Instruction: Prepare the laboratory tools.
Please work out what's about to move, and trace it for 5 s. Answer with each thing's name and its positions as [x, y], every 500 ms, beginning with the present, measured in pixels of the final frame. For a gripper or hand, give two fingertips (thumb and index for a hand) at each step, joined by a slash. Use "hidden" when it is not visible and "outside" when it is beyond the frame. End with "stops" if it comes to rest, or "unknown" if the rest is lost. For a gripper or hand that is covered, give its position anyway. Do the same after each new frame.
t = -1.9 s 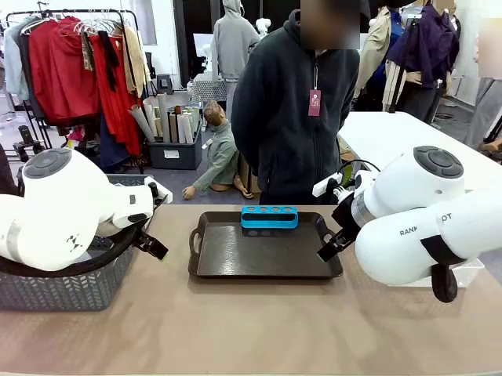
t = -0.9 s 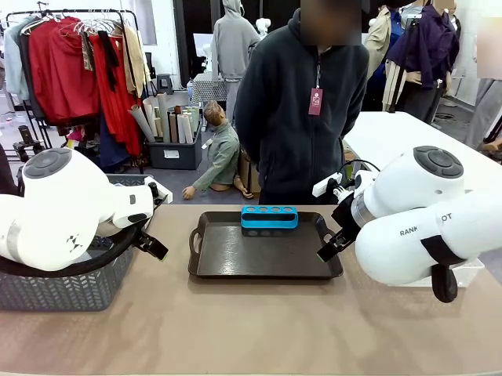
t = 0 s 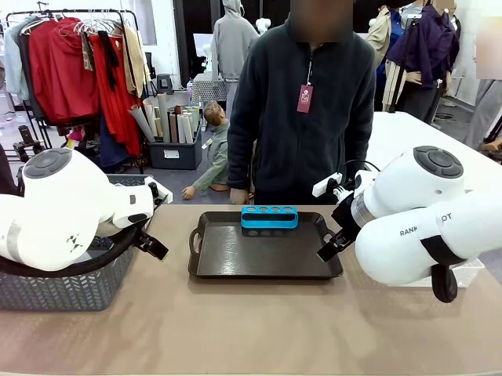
hand on the left: [246, 205]/[240, 211] [251, 207]/[244, 214] [253, 208]/[246, 215] [252, 208]/[246, 215] [252, 208]/[246, 215] [252, 208]/[246, 215] [248, 211]/[242, 217] [242, 215]/[235, 222] [239, 216]/[232, 222] stops
robot's left gripper: [162, 258]/[138, 242] [168, 255]/[144, 237] [176, 245]/[154, 223] [171, 235]/[152, 211] [175, 237]/[155, 214] [174, 238]/[155, 214] [180, 231]/[161, 210] [181, 189]/[165, 171] [172, 159]/[157, 142] [178, 140]/[162, 123] [176, 135]/[161, 118]
robot's right gripper: [337, 233]/[313, 250] [331, 239]/[307, 257] [322, 228]/[297, 244] [333, 204]/[309, 220] [330, 208]/[306, 225] [330, 208]/[306, 225] [322, 204]/[299, 219] [332, 168]/[314, 179] [357, 127]/[340, 138] [376, 117]/[359, 129] [381, 118]/[365, 130]

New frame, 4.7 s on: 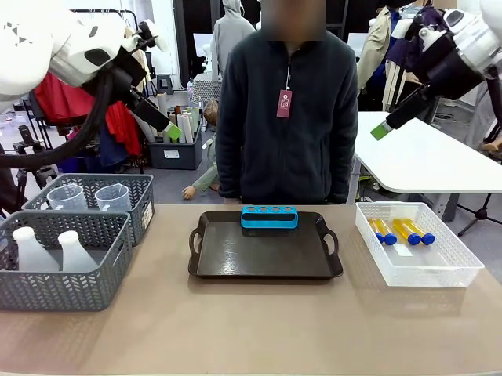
yellow test tube with blue cap: [385, 232] [385, 232] [385, 232] [385, 232] [385, 232] [385, 232] [385, 232] [386, 231] [393, 226] [343, 160] [305, 98]
hand on the right: outside outside [333, 214]/[338, 220] [338, 208]/[344, 214] [336, 198]/[341, 204] [327, 187]/[334, 195] [336, 171]/[341, 177] [382, 216]/[396, 222] [384, 228]/[403, 234] [343, 150]/[348, 146] [312, 81]/[308, 73]
robot's left gripper: [177, 136]/[162, 119] [177, 136]/[161, 118] [178, 136]/[162, 119] [178, 136]/[162, 119] [160, 134]/[142, 117] [107, 130]/[78, 114] [61, 157]/[28, 145] [35, 182]/outside [40, 181]/[4, 172] [39, 184]/[4, 176] [30, 195]/outside

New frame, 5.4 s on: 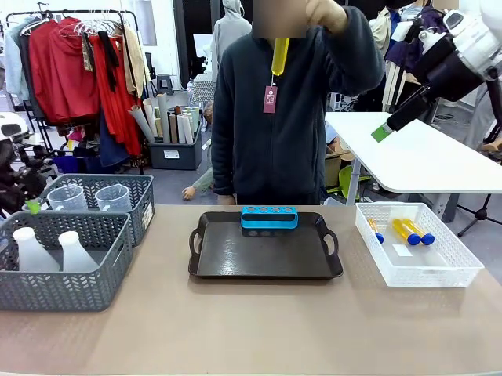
yellow test tube with blue cap: [282, 52] [278, 25] [276, 19] [281, 63] [286, 107] [287, 153] [288, 198] [288, 208] stops
translucent white conical flask: [35, 255] [35, 255] [35, 255] [32, 256] [29, 257] [29, 237] [30, 212] [56, 169] [102, 136] [116, 131] [124, 137]
hand on the right: [292, 30]/[284, 22] [289, 5]/[279, 0] [287, 0]/[278, 0] [286, 45]/[284, 47] [285, 90]/[291, 93] [284, 138]/[291, 141] [283, 186]/[290, 189] [305, 179]/[319, 194] [339, 178]/[350, 188] [370, 214]/[383, 220] [369, 222]/[384, 233]
robot's left gripper: [34, 213]/outside [31, 233]/outside [36, 239]/outside [35, 242]/[4, 242] [29, 244]/[13, 244] [30, 239]/[13, 239] [29, 201]/[11, 200] [56, 150]/[40, 147] [101, 116]/[88, 111] [115, 114]/[103, 108] [123, 121]/[112, 115]

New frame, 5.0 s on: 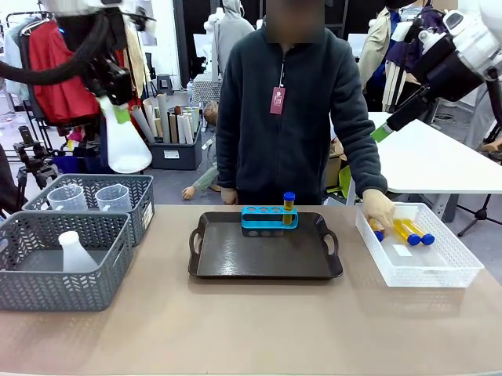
orange test tube with blue cap: [375, 230] [386, 208] [361, 163] [309, 100] [278, 60] [270, 29] [268, 11] [267, 8] [267, 9] hidden hidden
translucent white conical flask: [124, 137] [192, 173] [234, 189] [259, 199] [267, 202] [279, 215] [285, 224] [286, 228] [282, 234] stops
hand on the left: [236, 204]/[231, 210] [227, 207]/[220, 213] stops
hand on the right: [369, 222]/[384, 233] [377, 204]/[395, 209] [357, 160]/[367, 159] [310, 98]/[311, 89] [280, 55]/[278, 46] [275, 20]/[270, 11] [276, 0]/[270, 0] [277, 0]/[270, 0] [277, 0]/[270, 0] [276, 11]/[270, 6] [274, 47]/[272, 42]
robot's left gripper: [123, 121]/[112, 115] [192, 159]/[185, 152] [241, 179]/[237, 172] [267, 189]/[264, 182] [269, 192]/[266, 184] [280, 206]/[279, 198] [286, 216]/[286, 208] [287, 220]/[286, 212] [288, 218]/[287, 203] [289, 191]/[286, 173] [260, 162]/[250, 141]

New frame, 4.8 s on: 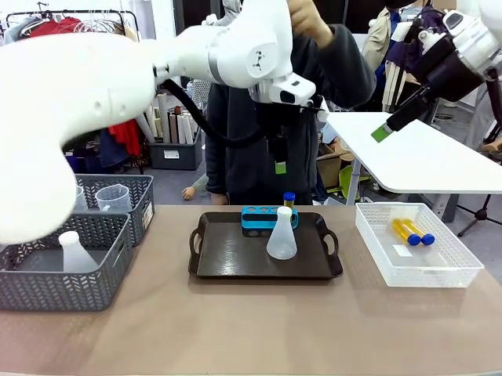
orange test tube with blue cap: hidden hidden [274, 195] [275, 200] [275, 204] stops
yellow test tube with blue cap: [406, 232] [406, 232] [406, 232] [406, 232] [406, 232] [406, 232] [407, 232] [406, 233] [400, 223] [379, 190] [323, 135]
hand on the right: [275, 18]/[271, 9] [273, 91]/[273, 91] [271, 165]/[276, 172] [283, 181]/[290, 191] [313, 176]/[325, 189] [343, 172]/[360, 186] [373, 205]/[394, 214] [393, 227]/[415, 234] [391, 219]/[412, 225] [371, 181]/[388, 183] [321, 116]/[329, 121]
robot's left gripper: [278, 171]/[272, 152] [221, 150]/[205, 128] [164, 138]/[139, 118] [155, 138]/[129, 119] [148, 141]/[119, 125] [127, 151]/[95, 147] [123, 178]/[89, 177] [116, 197]/[83, 196] [117, 204]/[86, 203] [119, 206]/[90, 203] [120, 210]/[92, 208]

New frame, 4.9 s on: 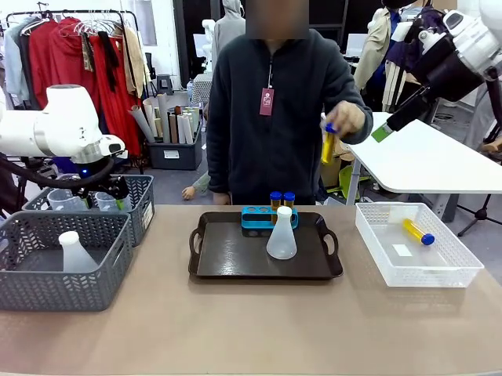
yellow test tube with blue cap: [329, 143] [300, 102] [272, 61] [267, 29] [267, 12] [269, 5] [271, 5] [271, 7] [268, 50] [263, 103] [262, 143]
clear plastic measuring cup: [115, 204] [115, 204] [116, 204] [115, 190] [113, 154] [117, 104] [118, 75] [120, 72] [134, 88] [151, 108] [173, 137]
hand on the right: [326, 124]/[336, 131] [302, 86]/[304, 83] [278, 49]/[273, 34] [276, 14]/[269, 5] [277, 2]/[270, 0] [279, 0]/[272, 0] [281, 0]/[273, 0] [281, 0]/[274, 0] [275, 41]/[269, 37] [267, 93]/[263, 83] [263, 130]/[263, 128]
robot's left gripper: [120, 209]/[92, 207] [117, 213]/[97, 211] [110, 210]/[104, 210] [108, 194]/[103, 193] [103, 156]/[98, 155] [105, 101]/[100, 100] [102, 70]/[97, 68] [104, 69]/[99, 67] [116, 79]/[111, 76] [139, 107]/[135, 104] [167, 145]/[163, 143]

